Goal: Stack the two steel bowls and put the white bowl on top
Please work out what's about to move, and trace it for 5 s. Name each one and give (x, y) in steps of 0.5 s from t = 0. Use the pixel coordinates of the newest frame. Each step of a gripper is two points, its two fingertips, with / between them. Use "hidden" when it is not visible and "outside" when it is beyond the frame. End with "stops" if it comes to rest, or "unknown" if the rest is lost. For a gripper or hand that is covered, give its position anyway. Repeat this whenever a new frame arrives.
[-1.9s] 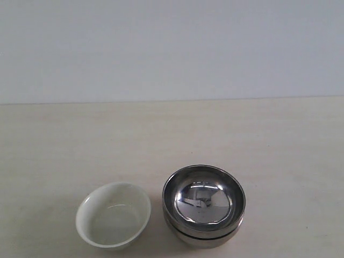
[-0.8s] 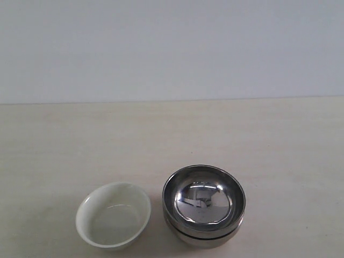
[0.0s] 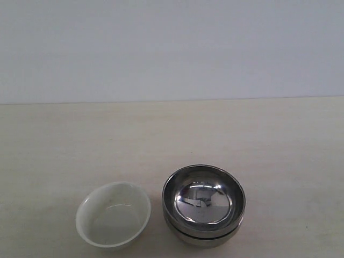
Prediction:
white ceramic bowl: (113, 216) (113, 216) (113, 216) (111, 216) (104, 204) (124, 160) (189, 168) (207, 179) (208, 191) (206, 193) (202, 194)
robot's left gripper: outside (18, 161)/(30, 159) (53, 202)/(82, 203) (70, 216)/(98, 217) (87, 213)/(89, 213) (110, 142)/(112, 141) (181, 153)/(183, 153) (188, 175)/(190, 175) (188, 184)/(190, 184) (181, 175)/(203, 178) (186, 134)/(209, 134)

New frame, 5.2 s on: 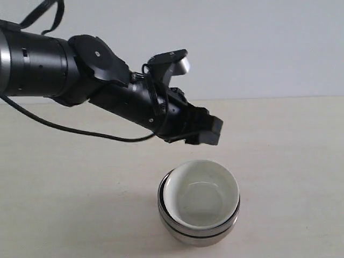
robot's left gripper: (197, 138)/(220, 142) (232, 170)/(233, 171) (230, 170)/(232, 171) (212, 178)/(214, 179) (183, 199)/(184, 200) (183, 195)/(185, 196) (189, 175)/(191, 176) (179, 85)/(181, 86) outside (33, 160)/(34, 163) (20, 157)/(21, 160)

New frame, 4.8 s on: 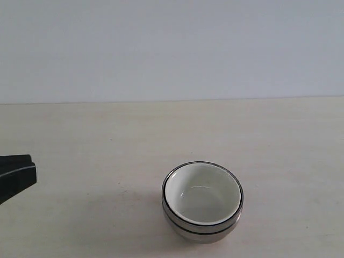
robot's left gripper: (31, 165)/(33, 168) outside outside outside outside outside outside outside outside stops

